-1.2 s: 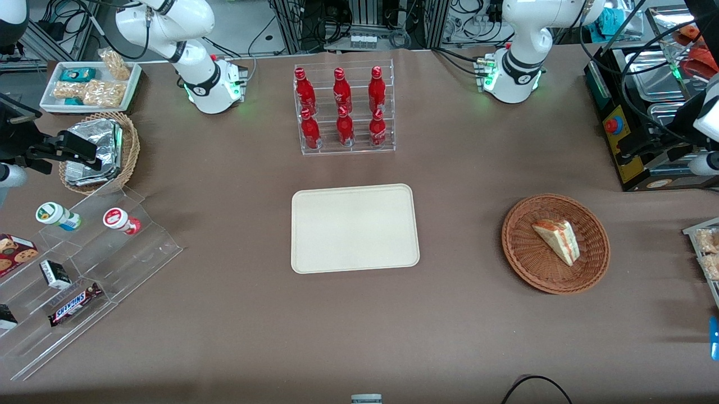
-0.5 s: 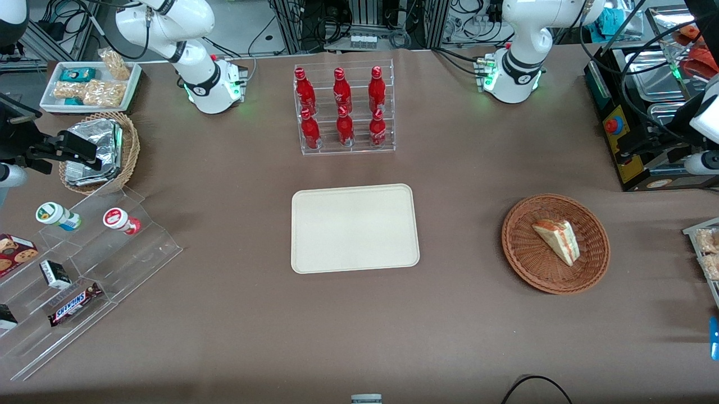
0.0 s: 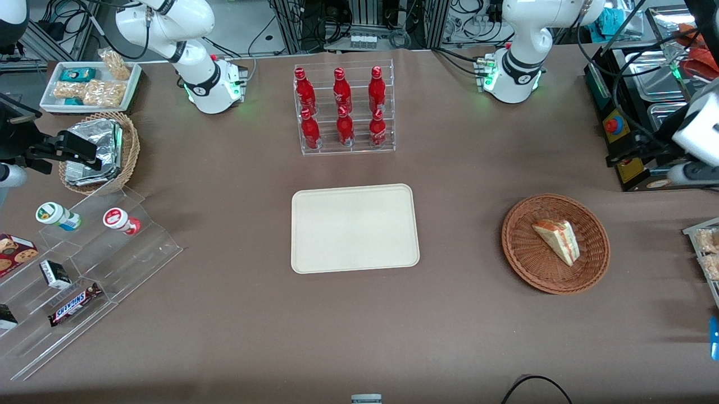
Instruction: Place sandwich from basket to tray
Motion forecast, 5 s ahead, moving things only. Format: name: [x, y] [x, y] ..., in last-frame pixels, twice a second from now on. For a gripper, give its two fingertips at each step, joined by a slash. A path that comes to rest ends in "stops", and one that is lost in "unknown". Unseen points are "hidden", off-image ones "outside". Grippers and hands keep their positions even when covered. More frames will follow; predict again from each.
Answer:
triangular sandwich: [558, 240] [558, 240] [558, 240] [558, 240] [539, 238] [517, 236] [439, 232] [372, 228] [353, 223] stops
gripper: [608, 164]/[654, 162] [573, 207]/[610, 205] [555, 228]/[586, 220] [552, 243]/[571, 222] [551, 234]/[560, 225] [521, 224]/[525, 222] [427, 222]/[432, 221] [363, 212]/[368, 211] [349, 210]/[354, 209] [341, 213]/[363, 209] [383, 212]/[415, 202]

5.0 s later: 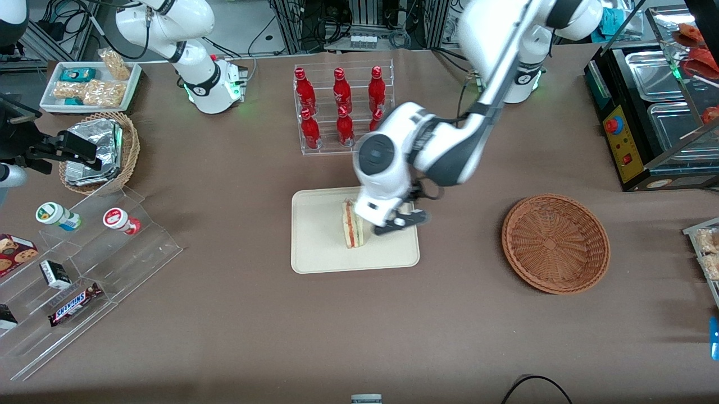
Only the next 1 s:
gripper: [380, 211]/[412, 201] [450, 213]/[485, 205] [502, 191]/[540, 187]

